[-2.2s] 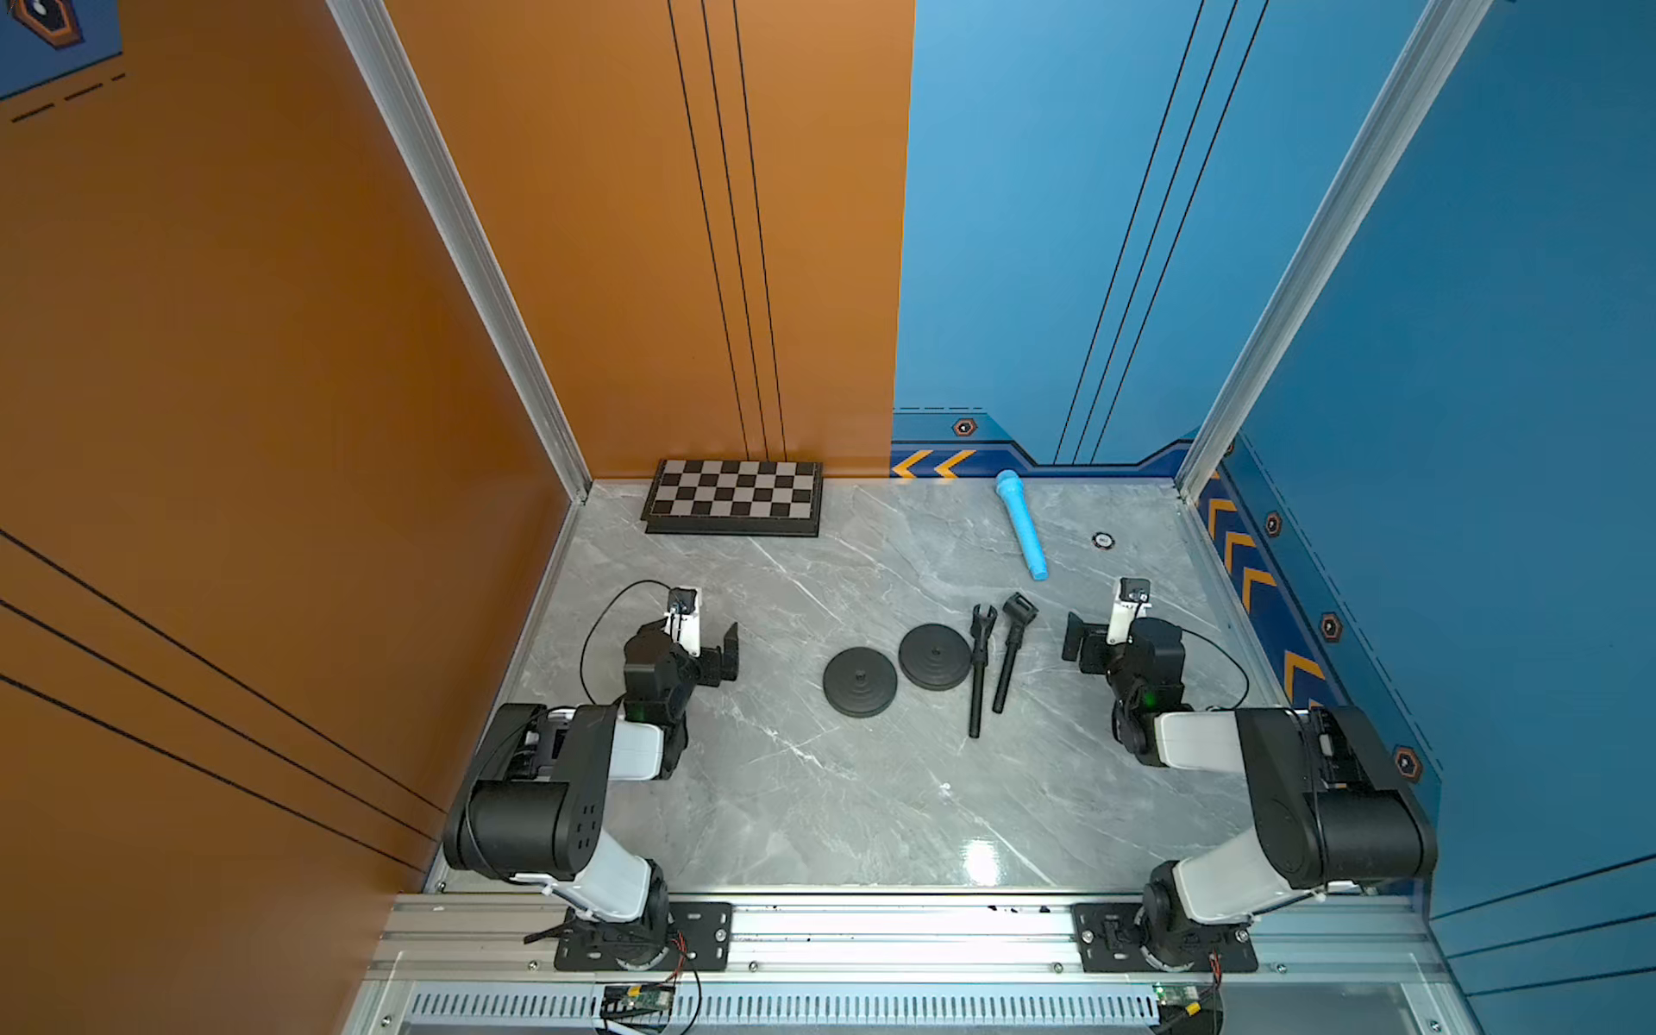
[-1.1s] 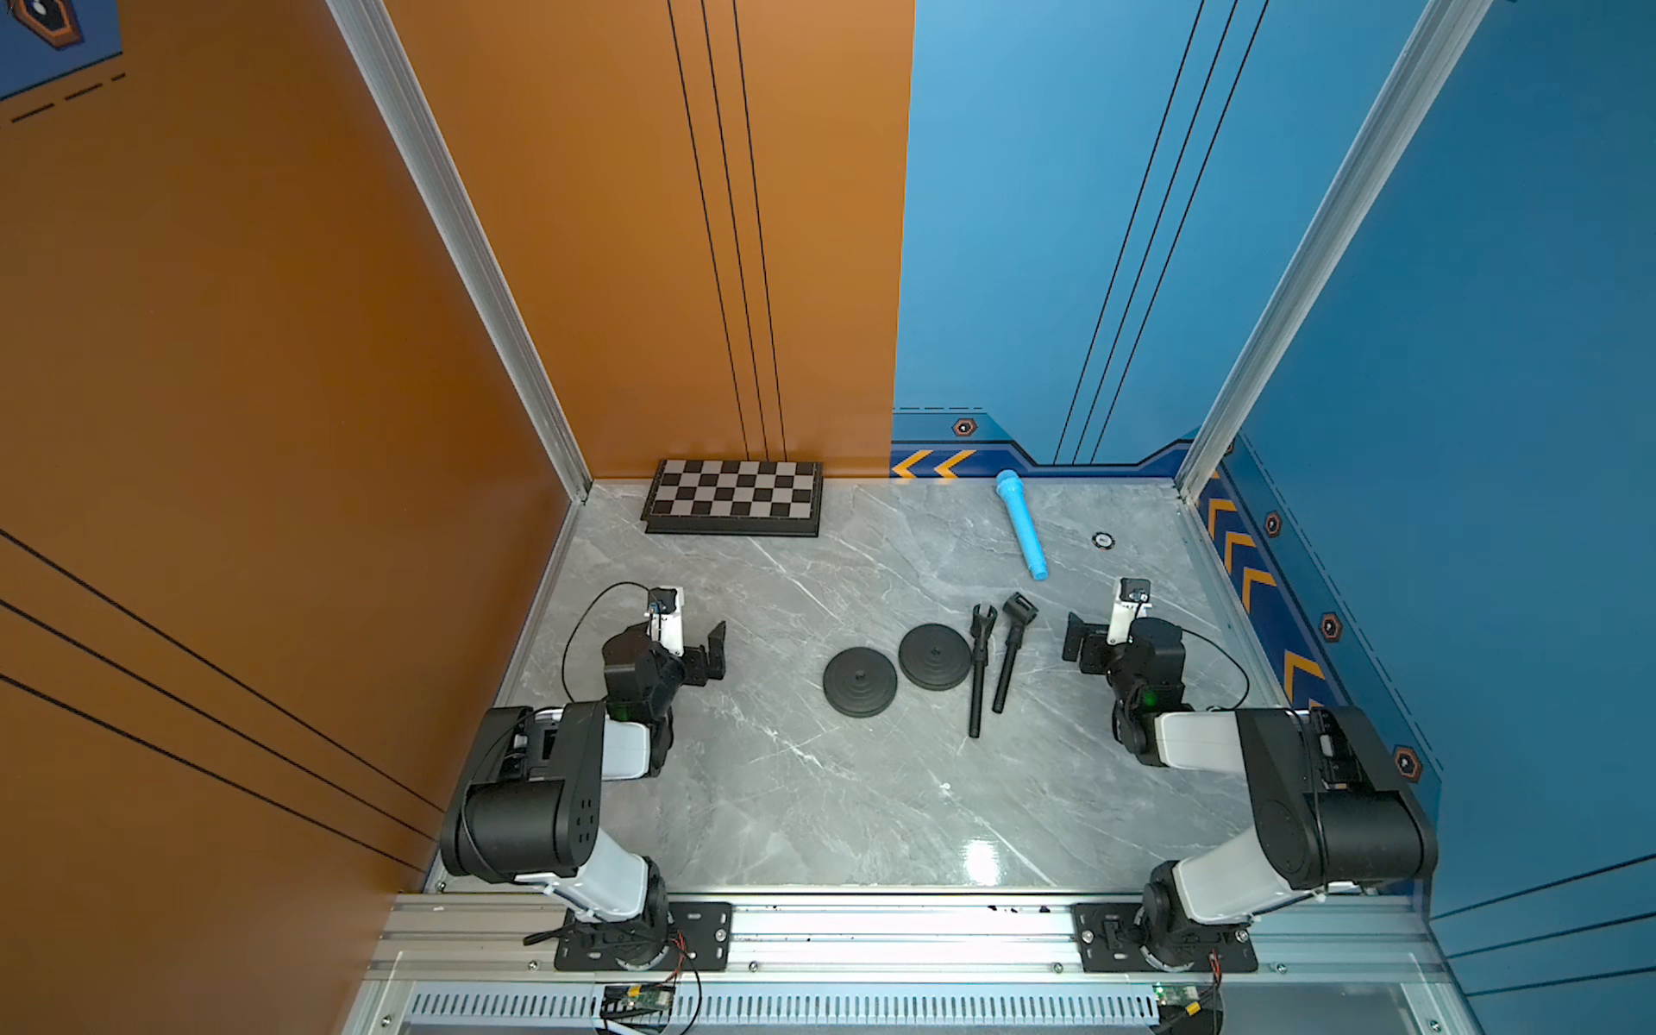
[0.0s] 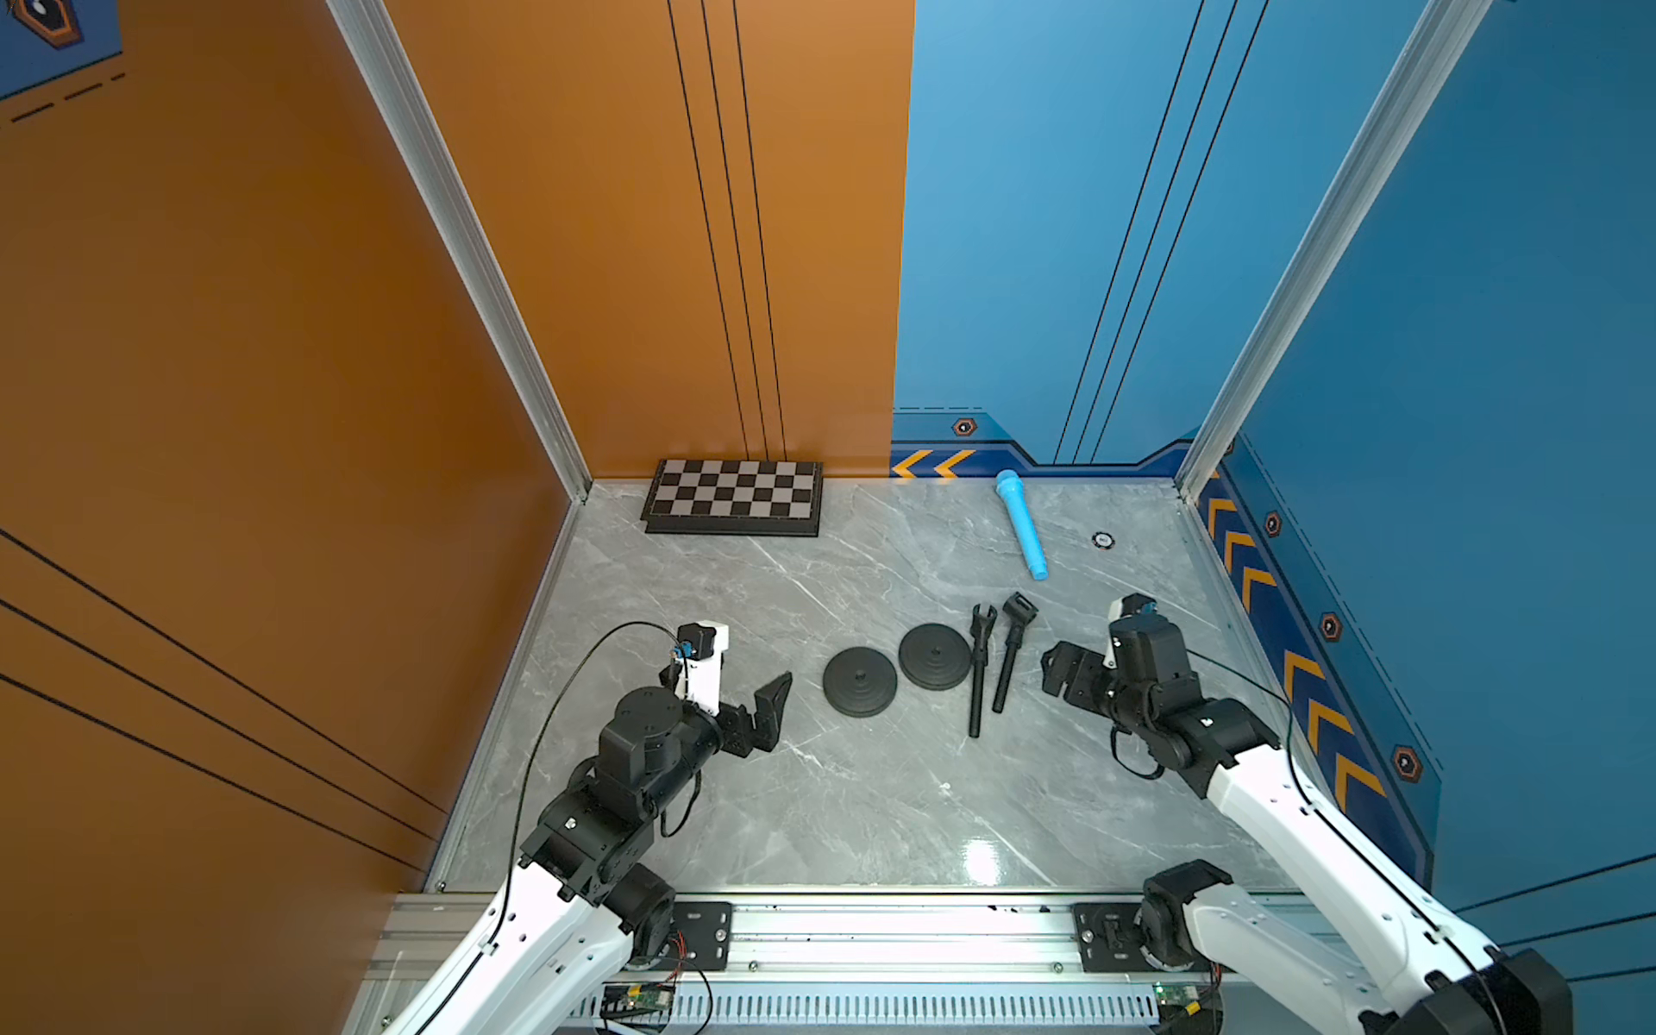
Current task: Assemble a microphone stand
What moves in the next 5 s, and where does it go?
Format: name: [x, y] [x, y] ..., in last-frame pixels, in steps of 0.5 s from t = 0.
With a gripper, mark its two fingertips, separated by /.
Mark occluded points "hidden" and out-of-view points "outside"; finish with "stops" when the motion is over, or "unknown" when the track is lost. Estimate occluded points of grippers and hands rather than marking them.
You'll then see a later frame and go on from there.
black stand pole with mic clip: [1012, 647] [1012, 647] [1012, 647] [1030, 660] [1048, 673] [1045, 669] [1019, 649] [1003, 641] [989, 632] stops
robot's left gripper: [724, 658]/[788, 677] [699, 706]/[751, 692] [770, 709]/[833, 715] [777, 703]/[843, 719] [796, 716]/[856, 724] [854, 710]/[909, 733] [938, 694]/[983, 724] [983, 697]/[1008, 717] [975, 695]/[982, 701] [964, 697]/[969, 703] [967, 718]/[970, 727]
robot's right gripper: [1046, 659]/[1106, 681] [1020, 650]/[1068, 664] [1007, 635]/[1045, 646] [1015, 638]/[1036, 645] [1051, 664]/[1066, 669] [1024, 647]/[1039, 648] [1003, 628]/[1015, 628] [992, 616]/[1001, 617] [981, 612]/[1007, 619] [971, 649]/[987, 631] [982, 626]/[989, 609]

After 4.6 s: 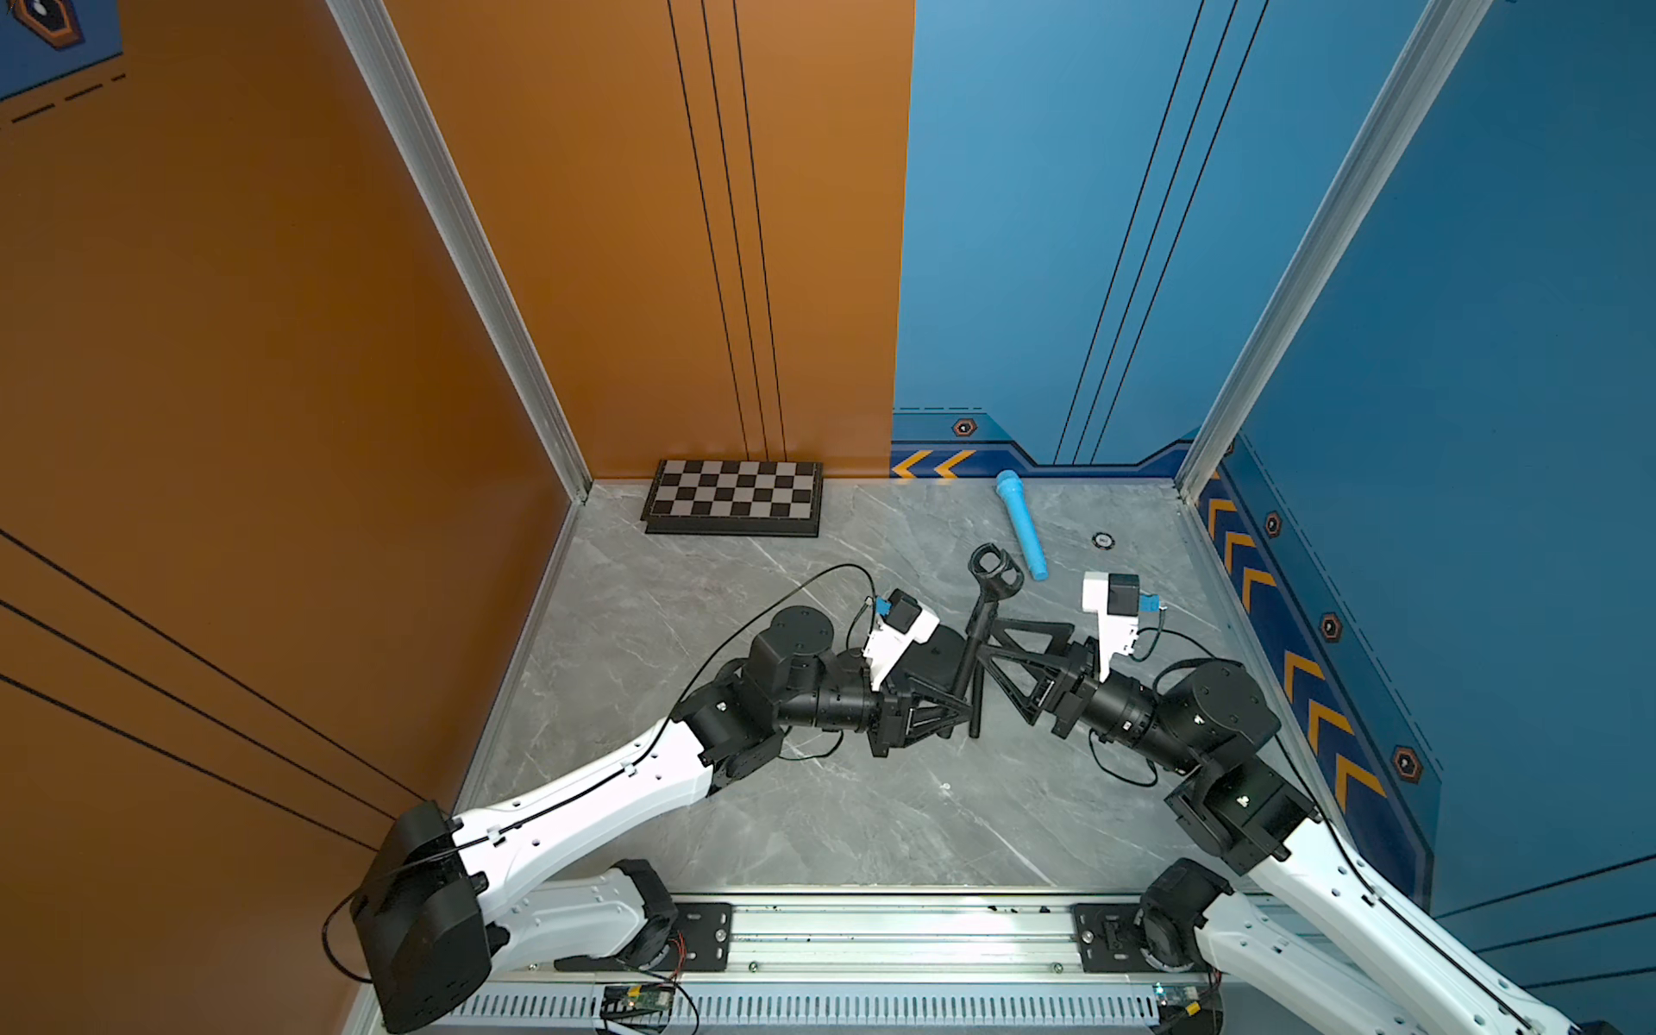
black stand pole with mic clip: [978, 626] [983, 635] [950, 618] [873, 618] [854, 619] [854, 621] [858, 625] stops
robot's left gripper: [965, 704]/[969, 712] [967, 719]/[970, 728] [916, 668]/[939, 710] [764, 656]/[807, 648] [747, 673]/[794, 659] [759, 668]/[812, 672] [759, 665]/[813, 670] [758, 663]/[812, 669] [768, 663]/[823, 676] stops
robot's right gripper: [977, 648]/[990, 625] [984, 621]/[988, 609] [953, 601]/[961, 595] [858, 608]/[871, 600] [841, 602]/[854, 594] [842, 603]/[855, 596] [848, 611]/[861, 603] stops

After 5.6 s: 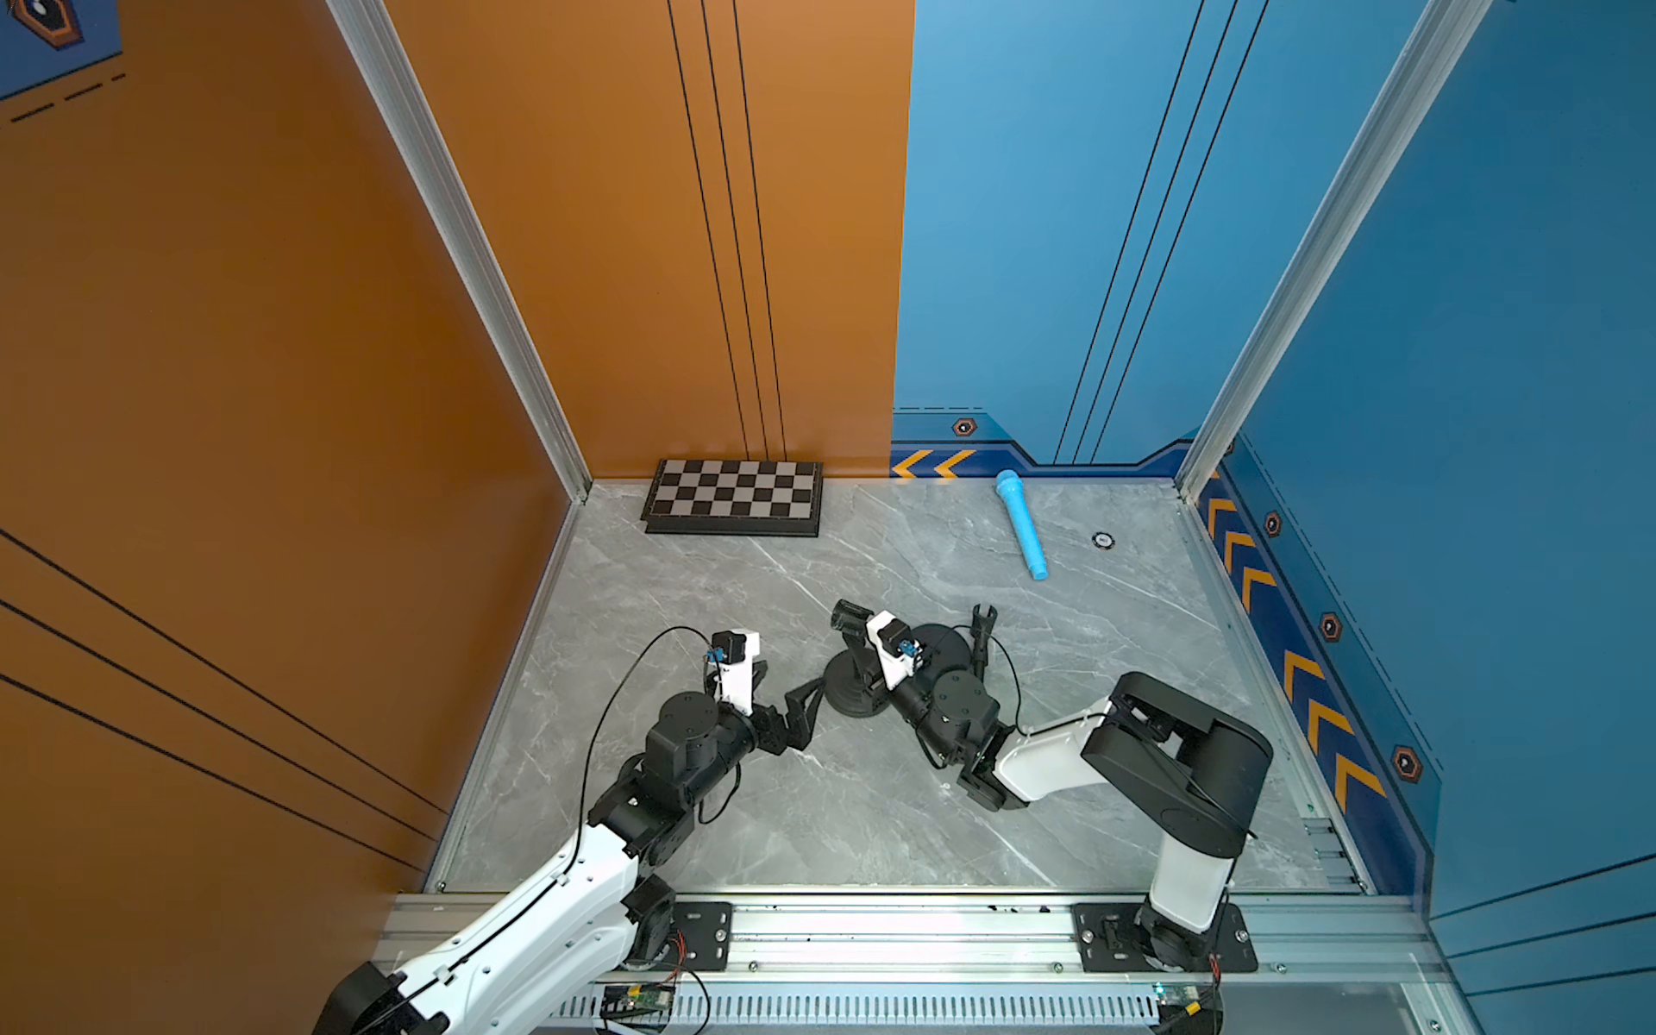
black stand pole with mic clip: [859, 639] [872, 661] [870, 655] [865, 642] [863, 632] [867, 628] [878, 642] [904, 679] stops
round black stand base: [859, 681] [859, 681] [860, 681] [861, 681] [863, 680] [865, 679] [875, 694] [897, 730] stops
robot's left gripper: [768, 665]/[823, 681] [783, 670]/[837, 694] [794, 670]/[847, 700] [803, 664]/[855, 696] [836, 634]/[880, 670] [859, 632]/[879, 650] [876, 651]/[892, 669] [904, 693]/[919, 716] [916, 700]/[943, 749] [908, 686]/[930, 723] [914, 702]/[921, 715]
robot's right gripper: [846, 635]/[858, 626] [865, 658]/[877, 648] [859, 638]/[871, 629] [855, 633]/[867, 623] [857, 631]/[868, 621] [859, 625]/[871, 617] [866, 638]/[877, 629] [895, 682]/[907, 672] stops

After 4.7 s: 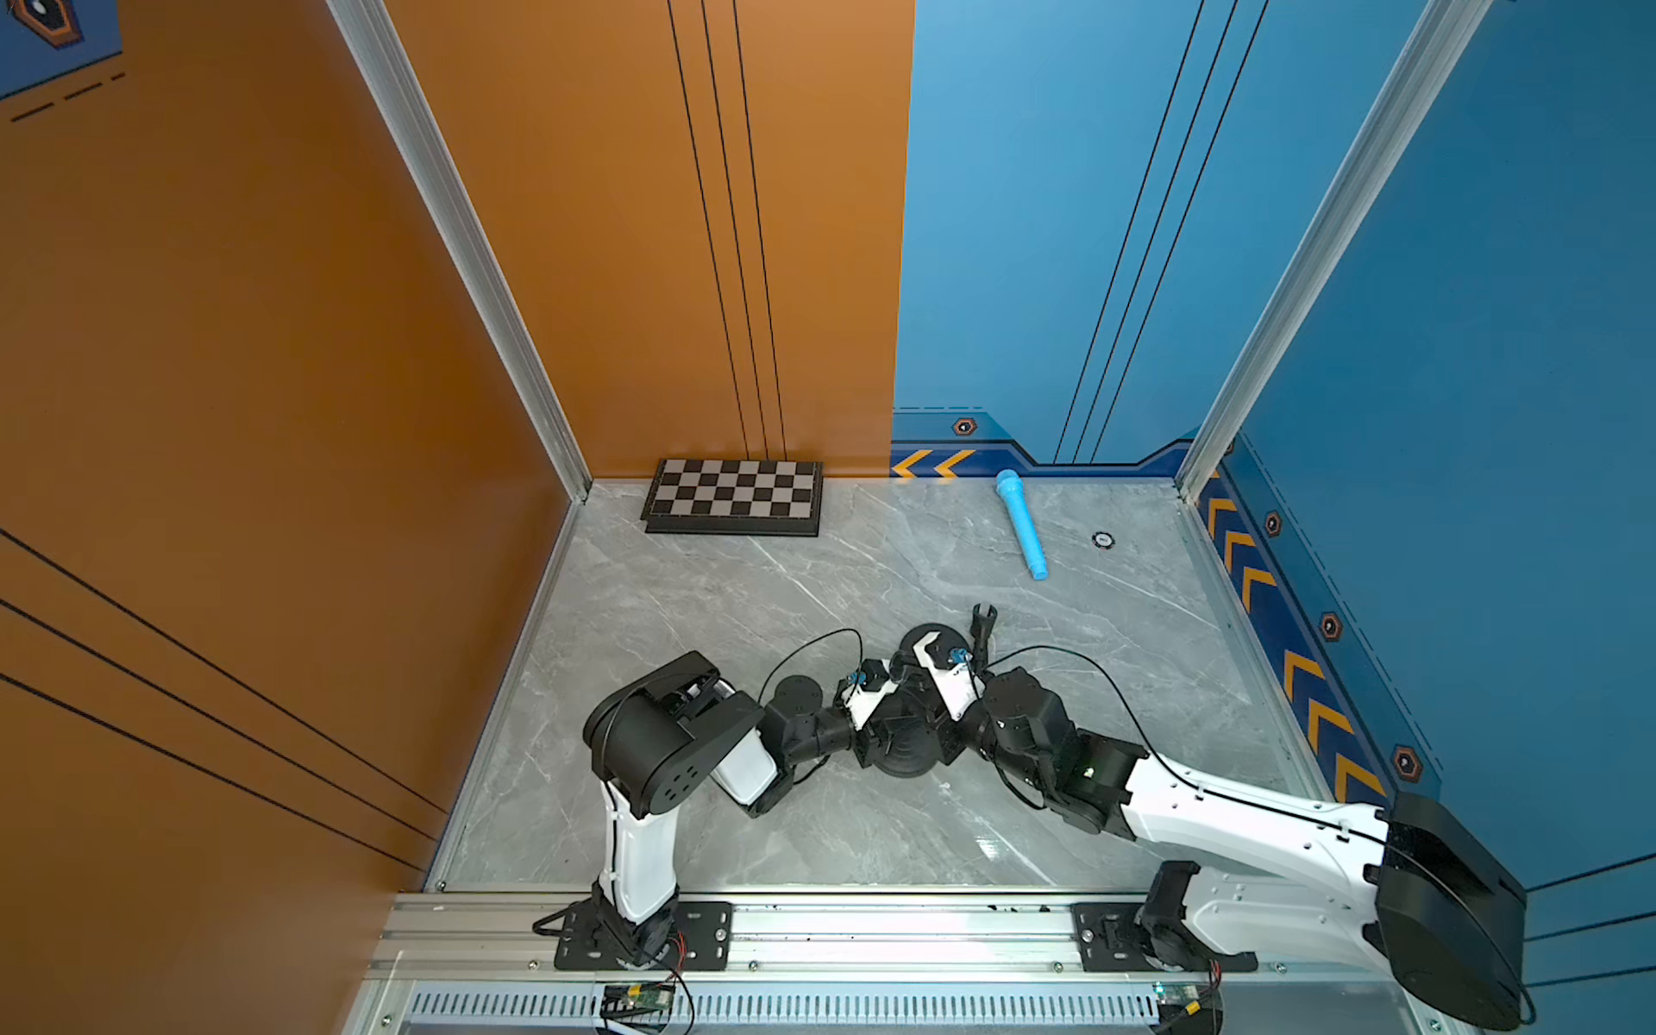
robot's right gripper: [903, 692]/[915, 682] [903, 694]/[913, 683] [919, 734]/[932, 708] [920, 711]/[932, 685] [903, 685]/[910, 671] [910, 684]/[921, 673] [917, 672]/[930, 663] [910, 676]/[926, 663] [909, 692]/[919, 673] [914, 680]/[925, 671] [920, 695]/[938, 675]

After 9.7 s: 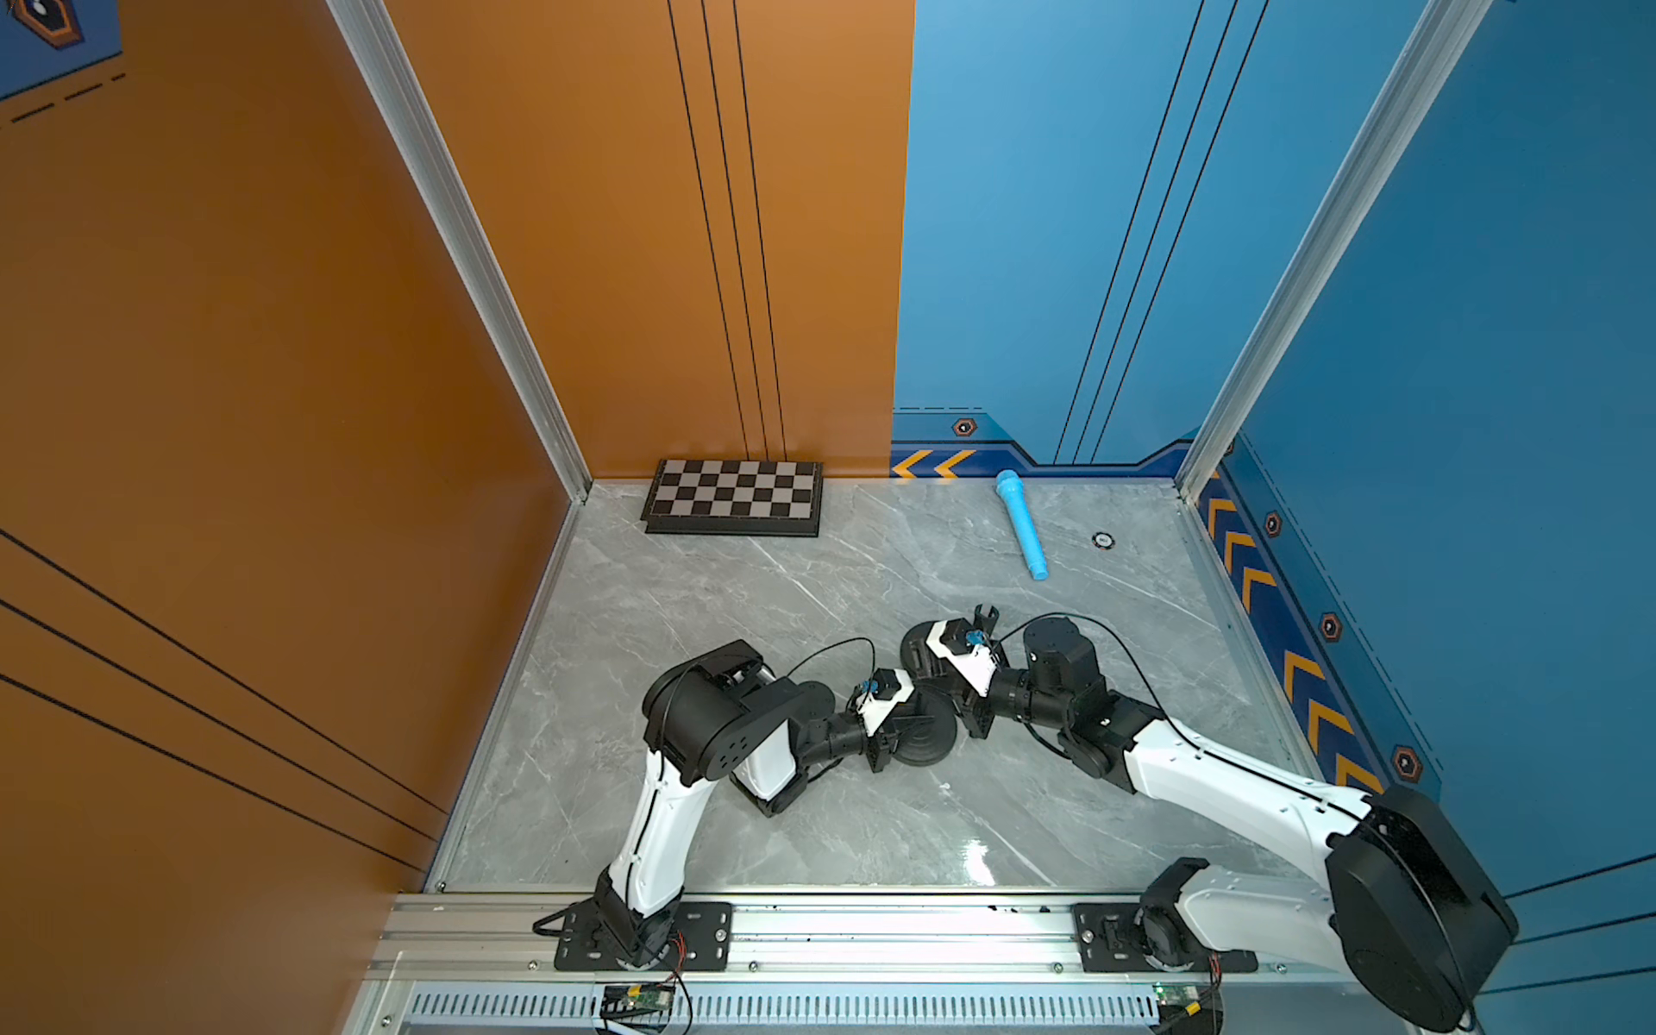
robot's right gripper: [915, 682]/[922, 669] [923, 689]/[937, 681] [936, 697]/[954, 676] [925, 690]/[930, 681] [932, 702]/[944, 694] [940, 694]/[963, 674] [923, 679]/[930, 670] [925, 690]/[940, 681] stops

